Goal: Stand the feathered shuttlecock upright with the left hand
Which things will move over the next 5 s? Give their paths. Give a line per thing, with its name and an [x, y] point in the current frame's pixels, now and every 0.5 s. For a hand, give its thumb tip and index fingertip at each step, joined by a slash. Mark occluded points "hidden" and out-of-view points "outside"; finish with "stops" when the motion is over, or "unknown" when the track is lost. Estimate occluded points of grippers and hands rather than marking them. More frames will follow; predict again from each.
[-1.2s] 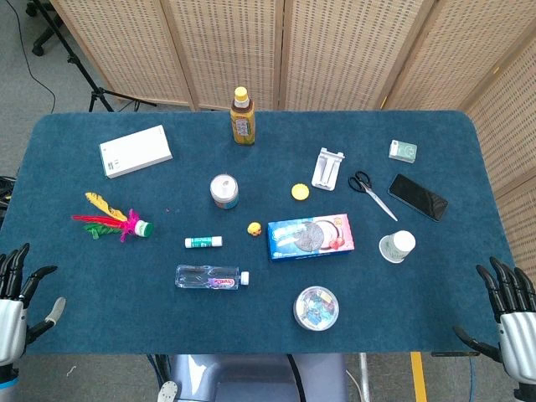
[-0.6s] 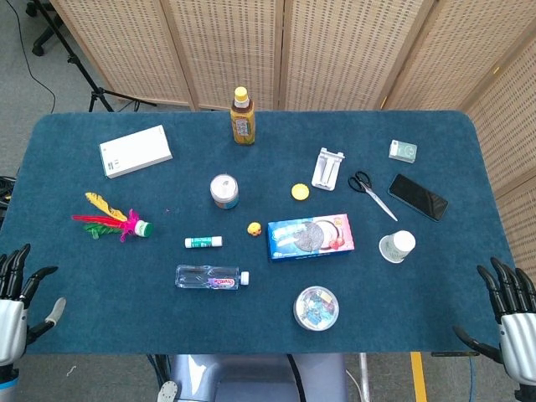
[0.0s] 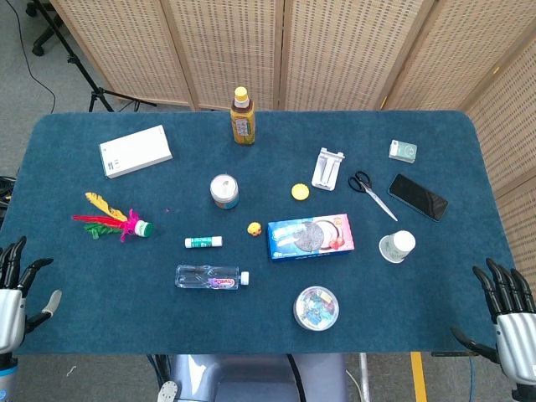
multicoloured feathered shuttlecock: [116, 220] [116, 220] [116, 220] [116, 220] [116, 220] [116, 220] [116, 219] [115, 214] [119, 202] [124, 197] [130, 191]
left robot hand: [59, 292]/[52, 260] [55, 251]/[56, 222] [57, 235]/[58, 216] [60, 227]/[61, 210] [70, 226]/[71, 211] [76, 222]/[77, 212] [80, 218]/[81, 211] [82, 209]/[83, 203] [90, 192]/[92, 187] [100, 190]/[101, 185] [109, 185]/[111, 180]
right robot hand: [453, 329]/[475, 268] [454, 327]/[477, 265] [458, 321]/[483, 262] [459, 319]/[484, 259] [461, 318]/[487, 258] [462, 316]/[488, 257] [461, 316]/[488, 257] [464, 317]/[492, 258] [469, 318]/[500, 258] [471, 318]/[504, 258] [474, 316]/[508, 257]

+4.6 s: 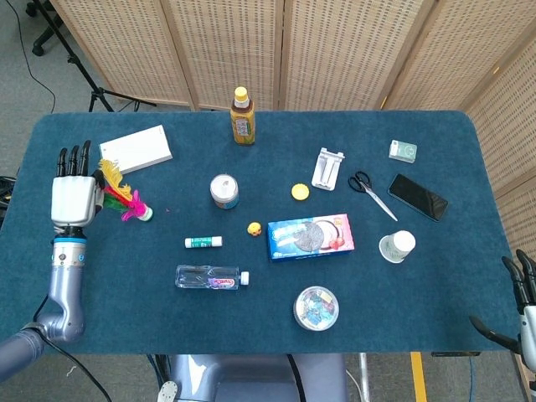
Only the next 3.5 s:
multicoloured feathered shuttlecock: [125, 196] [131, 190] [134, 188] [138, 187] [142, 188] [145, 196] stops
left robot hand: [101, 189]/[103, 185] [111, 183]/[113, 179] [116, 182]/[117, 177] [123, 178]/[124, 173] [129, 176]/[131, 168] [135, 179]/[136, 165] [104, 205]/[100, 182] [66, 259]/[48, 220]

